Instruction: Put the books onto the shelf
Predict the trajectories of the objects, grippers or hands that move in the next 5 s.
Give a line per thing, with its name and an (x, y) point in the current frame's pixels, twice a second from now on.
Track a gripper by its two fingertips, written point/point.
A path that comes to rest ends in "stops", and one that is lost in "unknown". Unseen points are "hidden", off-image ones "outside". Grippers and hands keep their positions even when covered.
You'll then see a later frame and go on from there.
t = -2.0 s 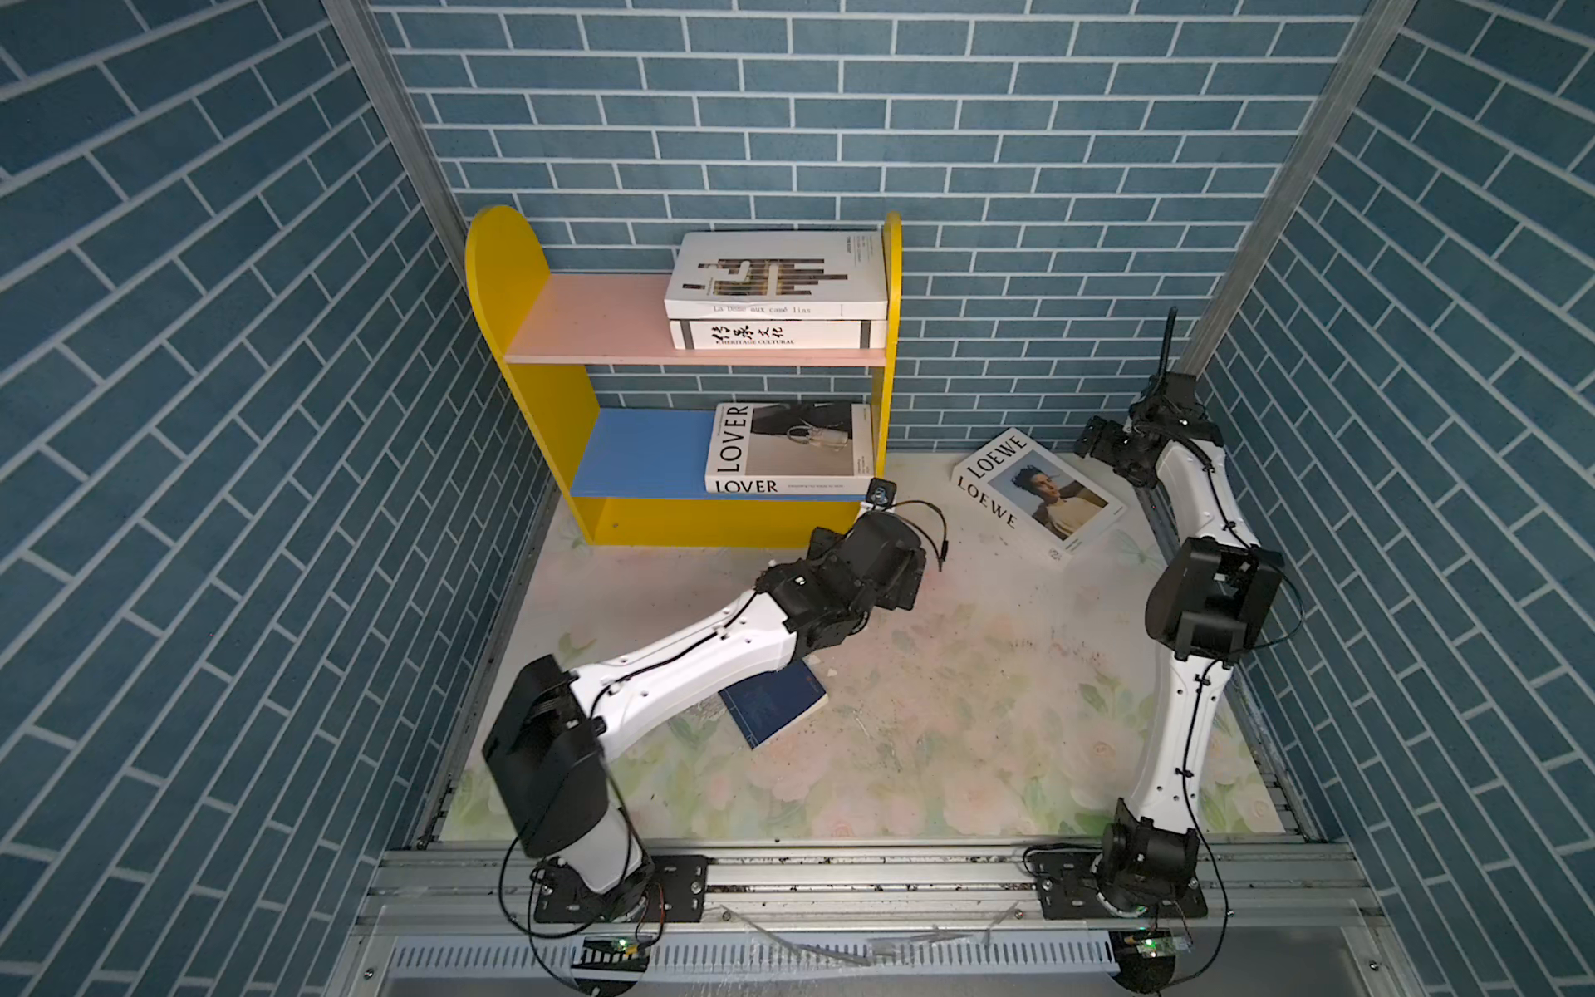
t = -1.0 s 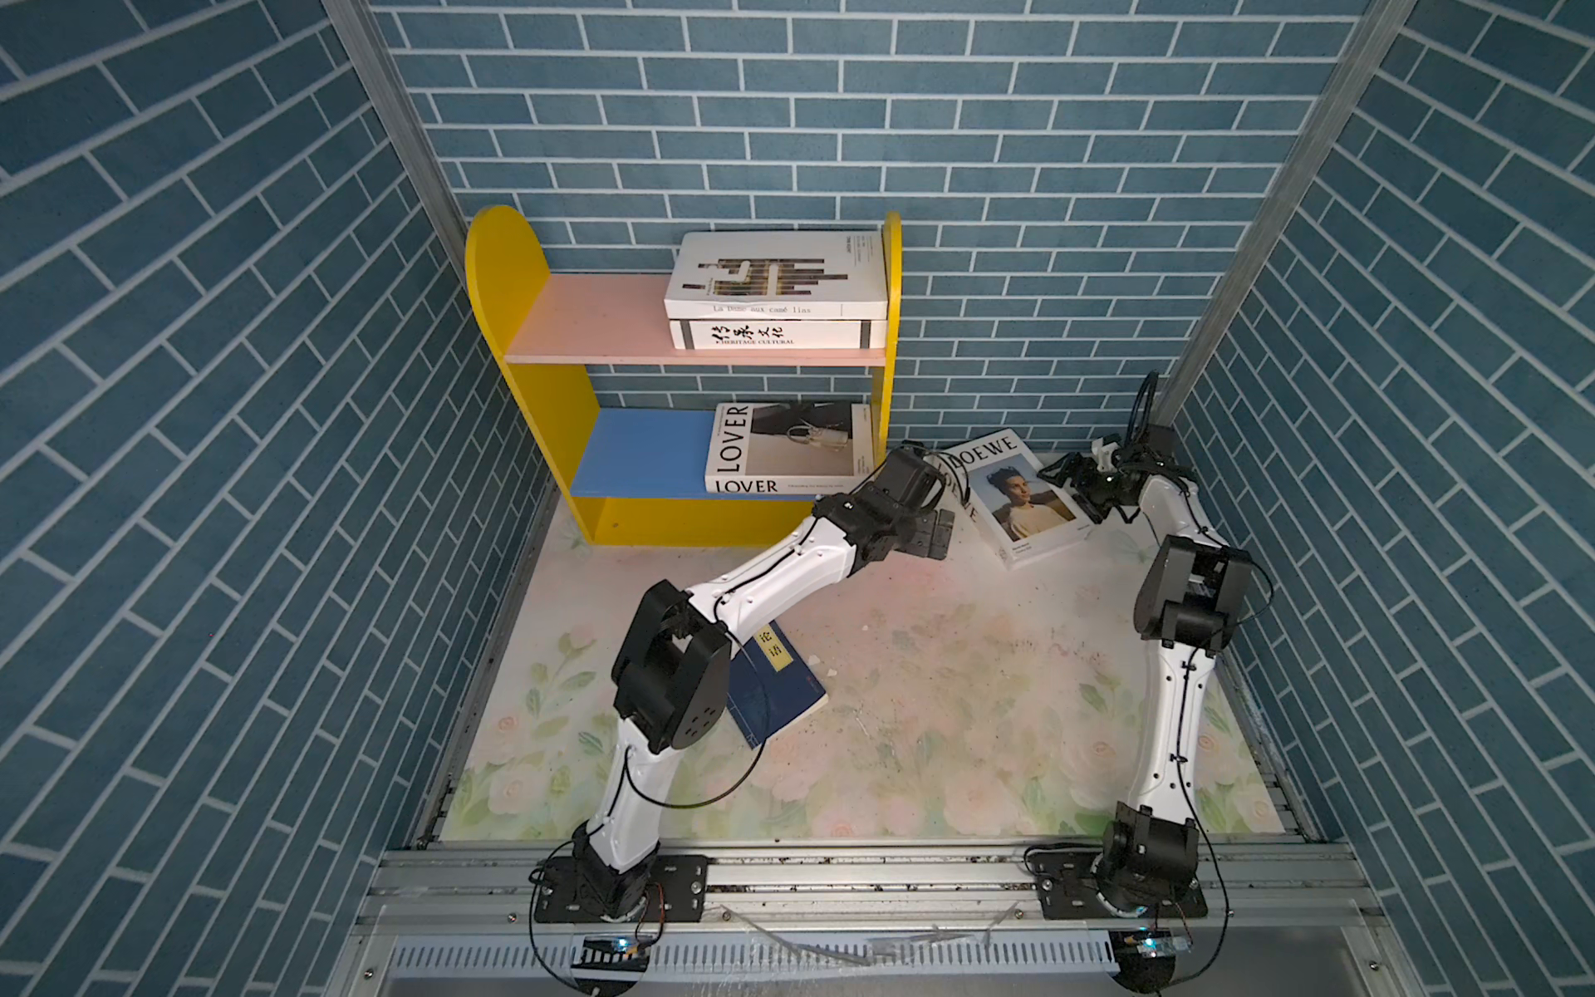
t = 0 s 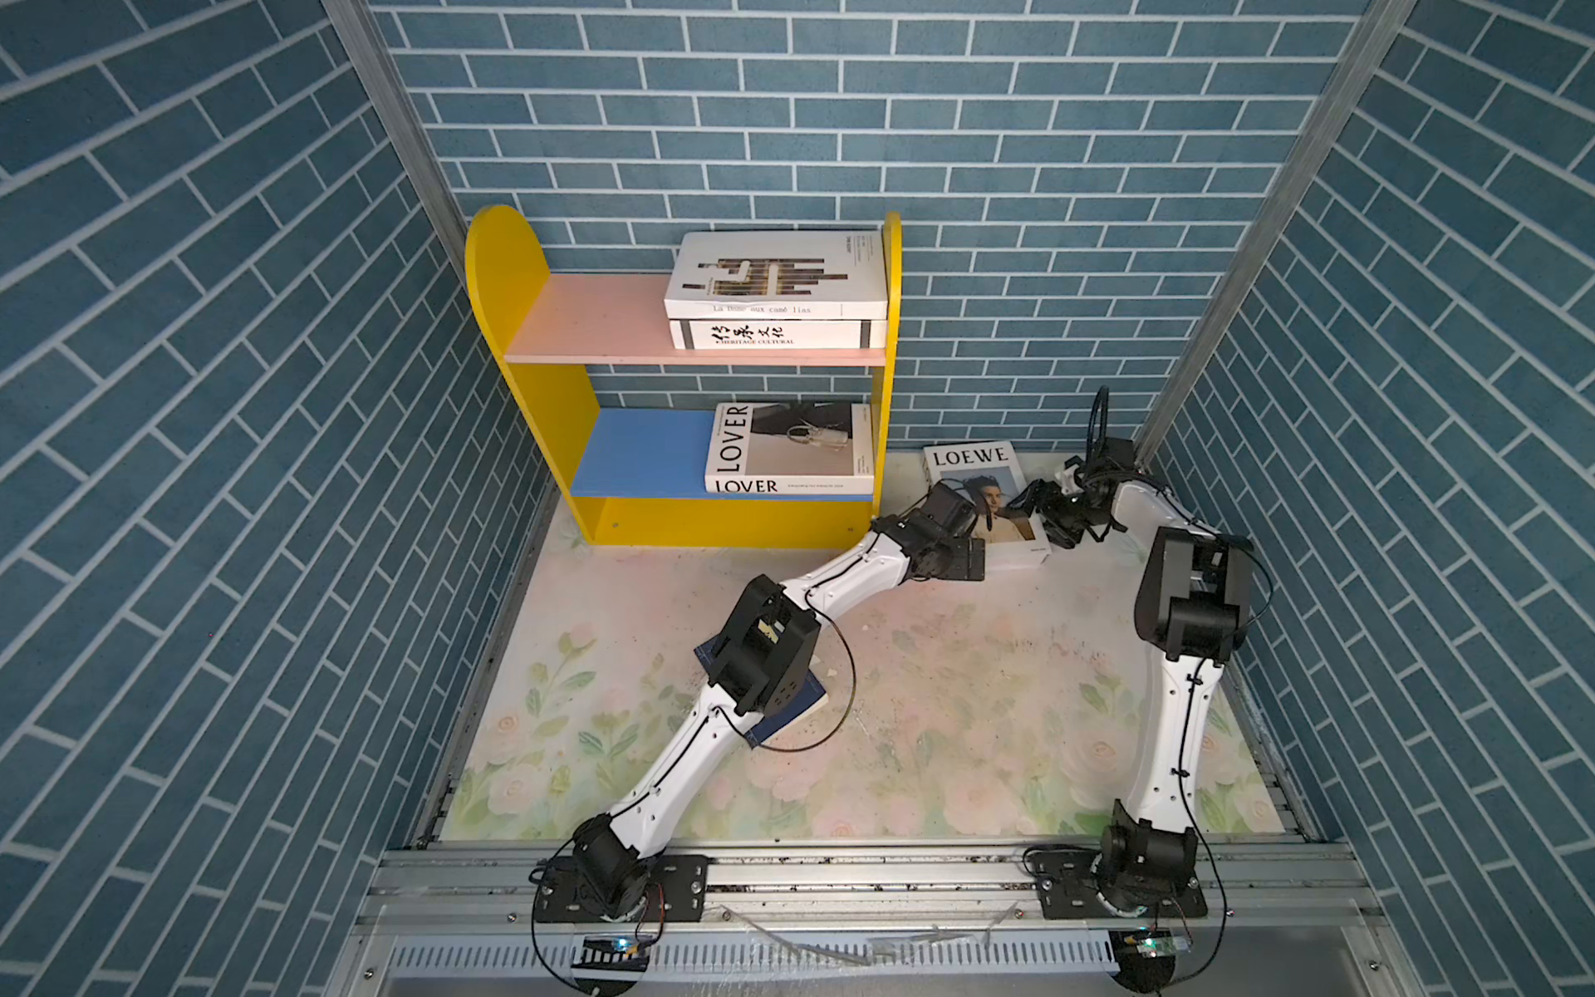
white LOEWE book: (984, 503) (984, 508) (980, 552) (972, 596) (967, 623) (967, 623) (965, 632) (960, 651) stops
robot's left gripper: (925, 561)/(979, 562) (942, 558)/(991, 556) (935, 606)/(986, 608) (917, 676)/(971, 688) (892, 660)/(951, 665) (902, 624)/(957, 624) (924, 653)/(979, 657) (937, 695)/(993, 710) (888, 665)/(949, 684) (828, 643)/(888, 651) (846, 637)/(901, 642)
robot's right gripper: (1005, 509)/(1032, 532) (997, 527)/(1023, 549) (992, 575)/(1021, 598) (991, 634)/(1026, 658) (1002, 589)/(1040, 611) (984, 550)/(1018, 571) (958, 550)/(991, 568) (887, 563)/(920, 573) (930, 546)/(974, 557) (993, 630)/(1050, 656) (984, 652)/(1034, 683)

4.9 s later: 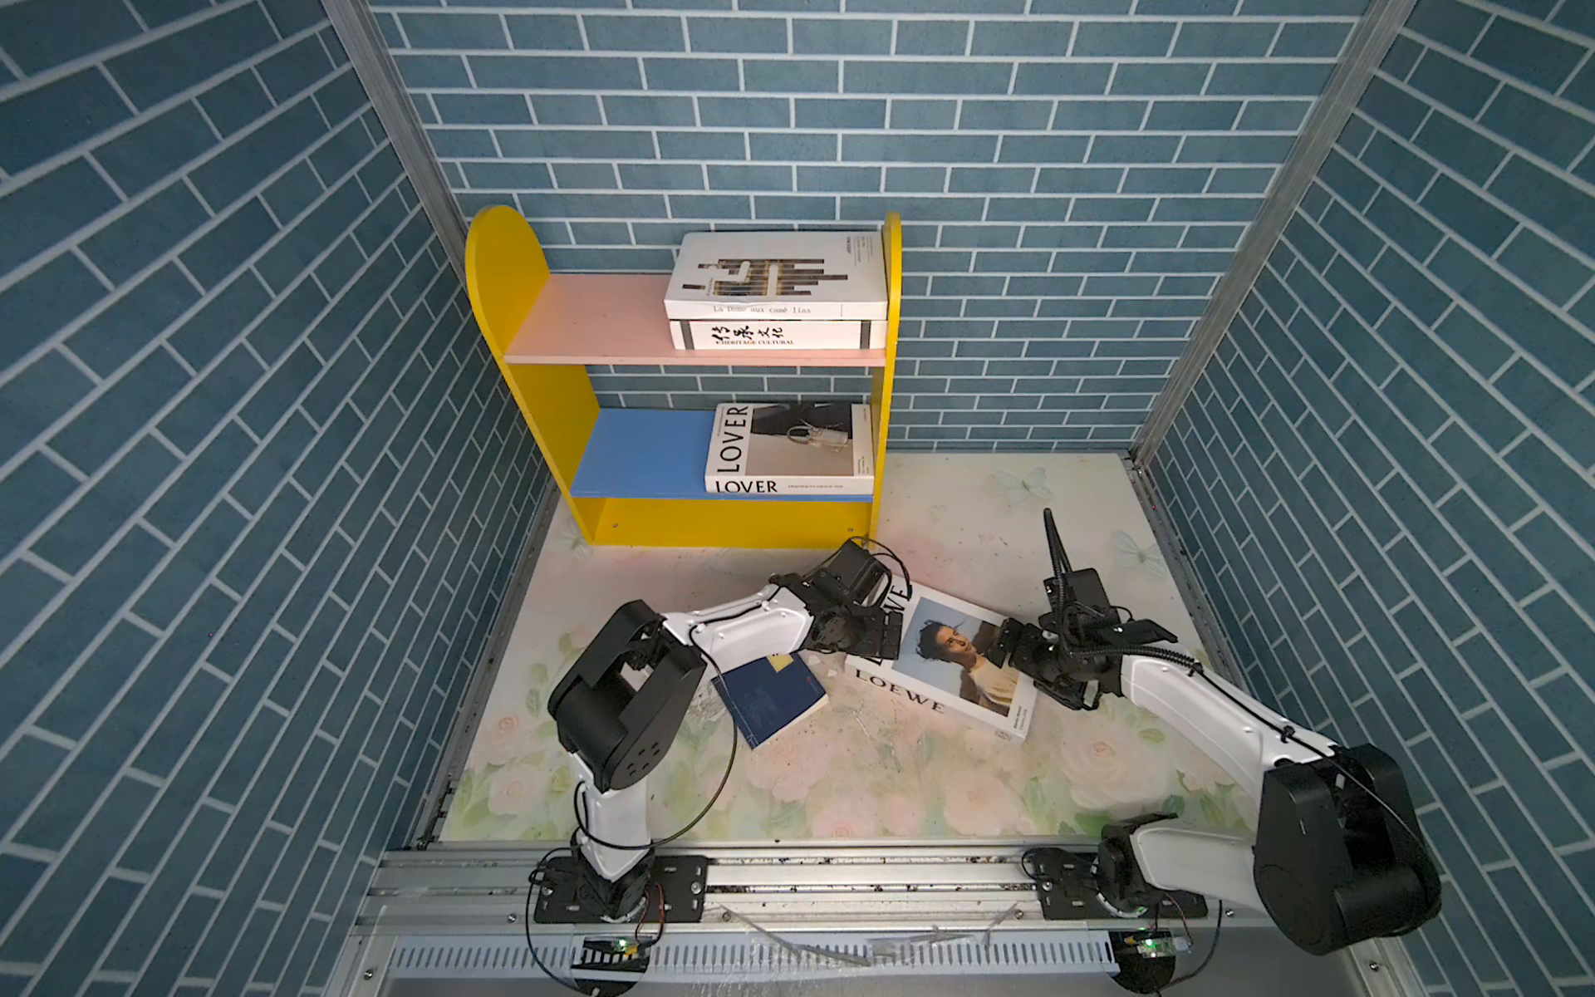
white LOEWE book: (950, 656) (945, 653) (898, 651) (869, 662) (865, 665) (869, 662) (866, 647) (861, 629) (850, 642) (847, 646) (831, 602)
robot's left gripper: (842, 636)/(898, 642) (864, 636)/(916, 636) (832, 626)/(889, 621) (733, 704)/(791, 678) (747, 704)/(800, 674) (776, 691)/(821, 664) (790, 678)/(826, 652) (812, 638)/(836, 611) (799, 649)/(819, 628) (789, 657)/(806, 643) (793, 642)/(808, 628)
robot's right gripper: (988, 653)/(1040, 685) (977, 648)/(1024, 679) (940, 625)/(982, 650) (902, 636)/(943, 656) (918, 640)/(960, 656) (926, 646)/(958, 658) (919, 626)/(947, 637) (906, 620)/(933, 631) (903, 636)/(930, 648) (904, 631)/(936, 645) (938, 568)/(962, 596)

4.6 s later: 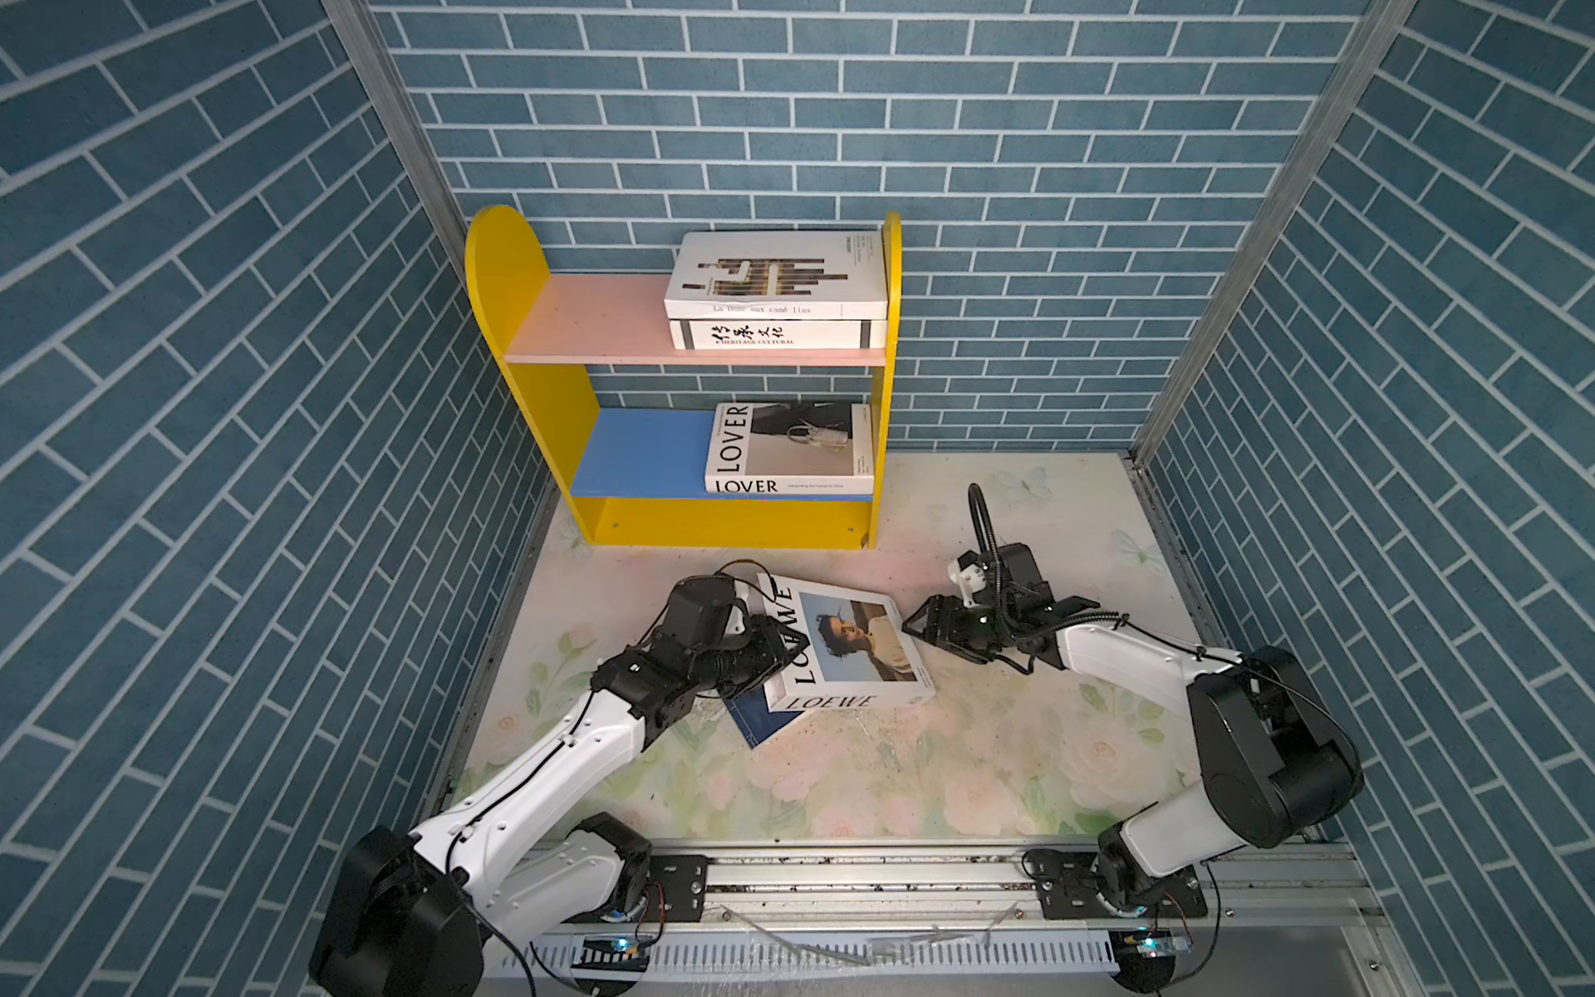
white LOEWE book: (847, 646) (827, 591) (806, 537) (788, 494) (775, 494) (773, 498) (773, 497) (773, 491) (775, 478) (773, 456) (771, 454)
robot's left gripper: (790, 656)/(807, 642) (790, 632)/(804, 617) (754, 553)/(761, 535) (724, 507)/(724, 488) (707, 507)/(707, 489) (708, 510)/(708, 494) (709, 512)/(709, 495) (715, 501)/(714, 484) (709, 494)/(711, 463) (678, 510)/(691, 469) (677, 520)/(684, 473)
robot's right gripper: (904, 627)/(935, 642) (948, 564)/(972, 595) (973, 564)/(990, 602) (918, 534)/(928, 572) (908, 485)/(908, 518) (876, 510)/(882, 542) (865, 507)/(866, 533) (855, 512)/(854, 532) (851, 503)/(850, 518) (840, 482)/(840, 497) (835, 482)/(835, 497)

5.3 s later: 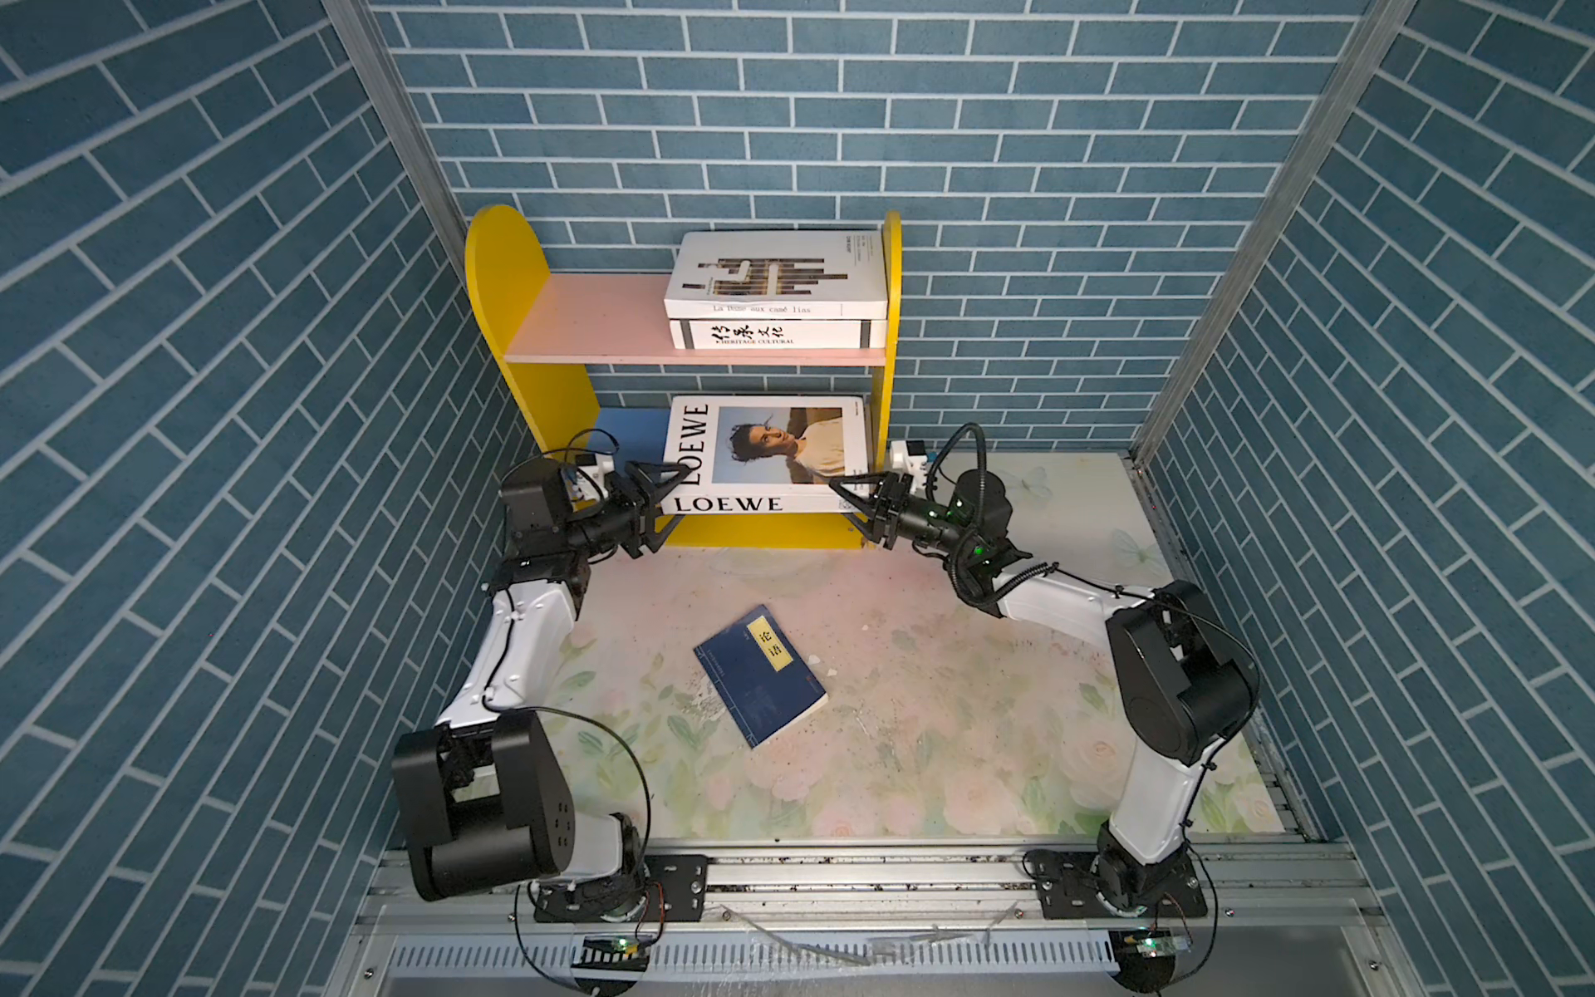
white LOEWE book: (765, 454) (763, 444) (757, 418) (768, 415) (780, 418) (784, 419) (785, 419) (785, 420) stops
robot's left gripper: (686, 505)/(688, 470) (688, 485)/(688, 464) (690, 460)/(683, 442) (694, 447)/(692, 429) (714, 450)/(715, 432) (717, 452)/(718, 435) (719, 448)/(720, 430) (719, 452)/(722, 435) (723, 464)/(728, 440) (715, 479)/(731, 442) (687, 472)/(706, 437)
robot's right gripper: (831, 483)/(831, 498) (828, 473)/(826, 489) (829, 456)/(826, 489) (849, 465)/(860, 500) (869, 465)/(901, 494) (870, 442)/(911, 465) stops

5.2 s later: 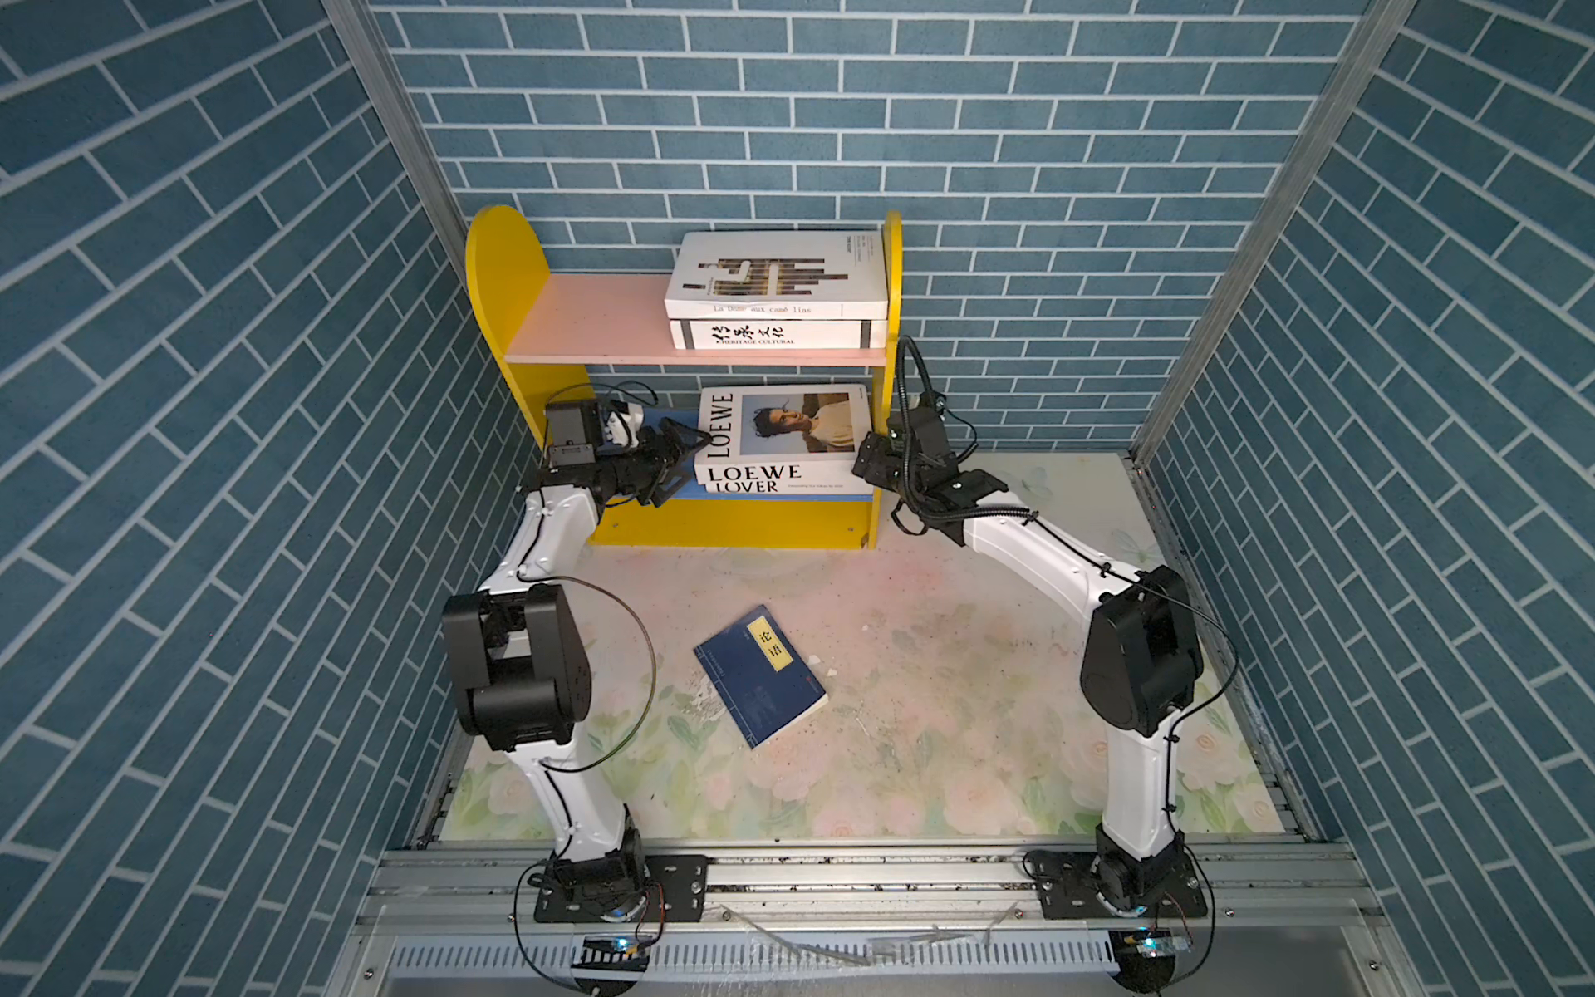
robot's left gripper: (691, 471)/(710, 437) (704, 447)/(722, 415) (704, 454)/(722, 417) (671, 488)/(698, 453) (677, 658)/(708, 609) (682, 688)/(715, 640) (704, 704)/(735, 661) (726, 689)/(754, 650) (737, 656)/(759, 621) (749, 629)/(766, 601) (745, 642)/(752, 634)
robot's right gripper: (864, 446)/(911, 463) (865, 447)/(911, 463) (864, 448)/(914, 463) (882, 471)/(937, 481) (871, 552)/(923, 557) (813, 606)/(855, 604) (790, 616)/(818, 615) (780, 646)/(799, 644) (784, 630)/(798, 628) (774, 640)/(788, 637) (770, 641)/(786, 638)

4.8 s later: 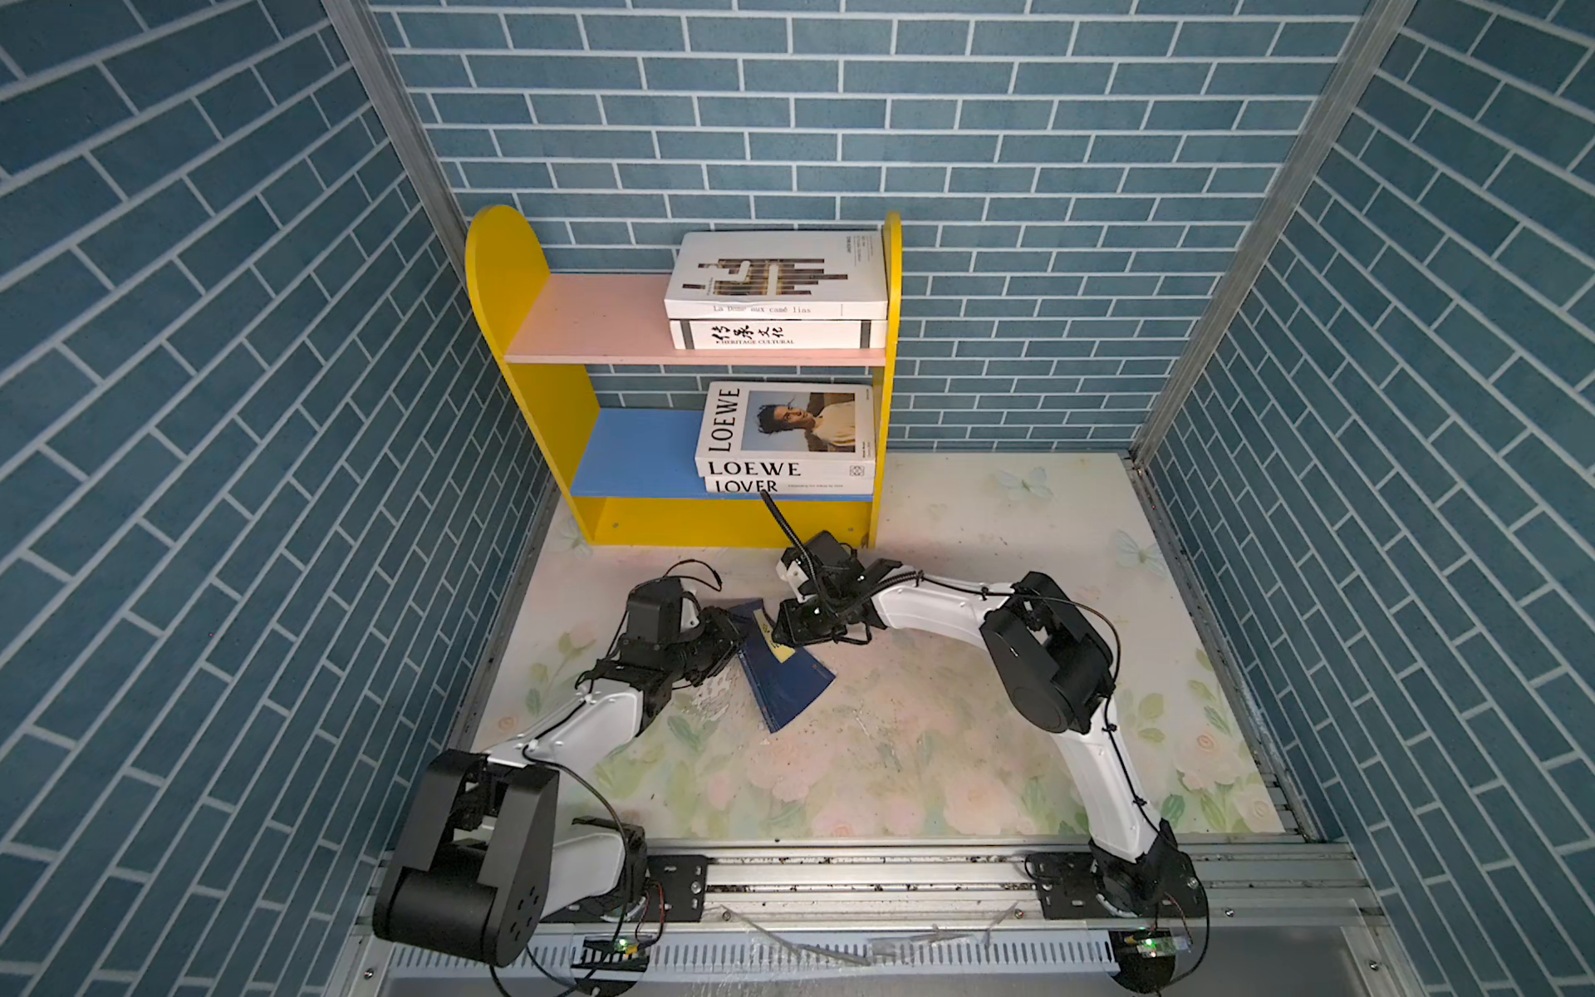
thin dark blue book: (778, 663) (780, 653) (770, 571) (760, 489) (747, 439) (768, 417) (802, 411) (815, 411) (815, 414) stops
robot's left gripper: (745, 637)/(756, 624) (746, 635)/(750, 631) (732, 574)/(734, 569) (714, 484)/(715, 479) (703, 436)/(704, 432) (730, 414)/(732, 410) (769, 409)/(771, 404) (787, 405)/(789, 401) (787, 418)/(789, 413) (792, 444)/(806, 416) (790, 453)/(816, 411)
robot's right gripper: (772, 641)/(786, 639) (774, 623)/(803, 621) (861, 507)/(907, 530) (872, 485)/(904, 517) (877, 483)/(910, 516) (914, 477)/(950, 510) (937, 483)/(975, 517) (943, 488)/(987, 520) stops

